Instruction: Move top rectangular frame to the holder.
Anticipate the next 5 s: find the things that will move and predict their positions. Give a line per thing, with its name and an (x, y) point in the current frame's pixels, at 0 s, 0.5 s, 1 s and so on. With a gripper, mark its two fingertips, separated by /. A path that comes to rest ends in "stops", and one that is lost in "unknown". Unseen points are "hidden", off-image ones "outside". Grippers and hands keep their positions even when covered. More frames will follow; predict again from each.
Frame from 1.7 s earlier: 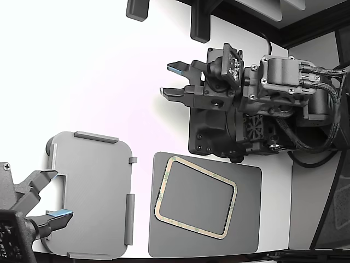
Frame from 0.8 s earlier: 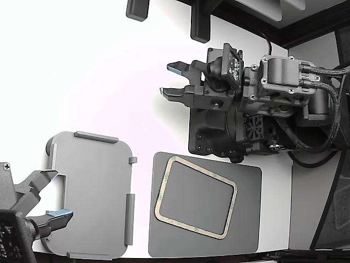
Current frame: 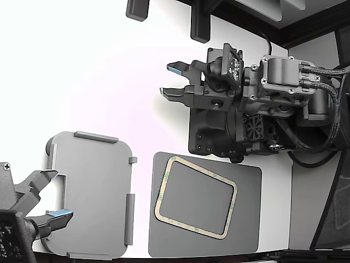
right gripper: (167, 67)/(160, 90) (167, 67)/(160, 90) (167, 67)/(160, 90) (167, 67)/(160, 90) (167, 67)/(160, 90) (167, 67)/(160, 91) (169, 66)/(162, 90) (178, 55)/(171, 80) (173, 131)/(172, 99) (168, 193)/(160, 168) (177, 216)/(164, 198)

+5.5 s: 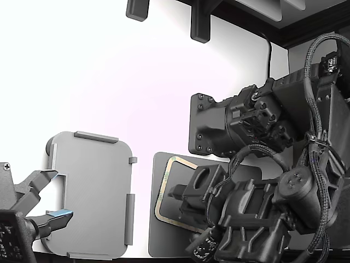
tan rectangular frame: (197, 198) (197, 198) (197, 198) (197, 198) (197, 198) (197, 198) (199, 203) (202, 208) (199, 219) (169, 240) (128, 228)
right gripper: (178, 216)/(167, 195) (171, 213)/(160, 191) (163, 211)/(160, 197) (160, 205)/(160, 193) (159, 198)/(163, 192) (160, 196)/(163, 192) (162, 198)/(165, 194) (164, 200)/(167, 196) (163, 204)/(164, 199) (143, 205)/(141, 197) (121, 172)/(123, 167)

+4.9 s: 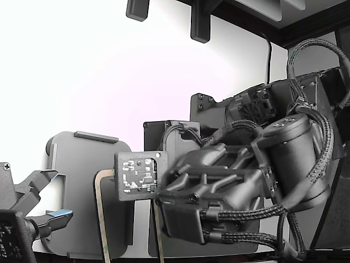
tan rectangular frame: (132, 231) (113, 217) (98, 204) (98, 200) (95, 197) (95, 196) (95, 197) (95, 197) (94, 197) stops
right gripper: (124, 175)/(125, 170) (110, 161)/(112, 156) (100, 148)/(101, 143) (100, 145)/(101, 140) (98, 143)/(99, 138) (97, 143)/(98, 138) (96, 144)/(98, 139) (96, 144)/(98, 139) (95, 146)/(98, 139) (95, 150)/(100, 137) (115, 121)/(114, 116)

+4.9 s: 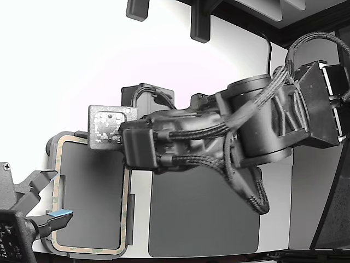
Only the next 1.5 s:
right gripper: (106, 142)/(109, 126) (147, 56)/(136, 83) (175, 49)/(164, 72) (173, 58)/(163, 81)

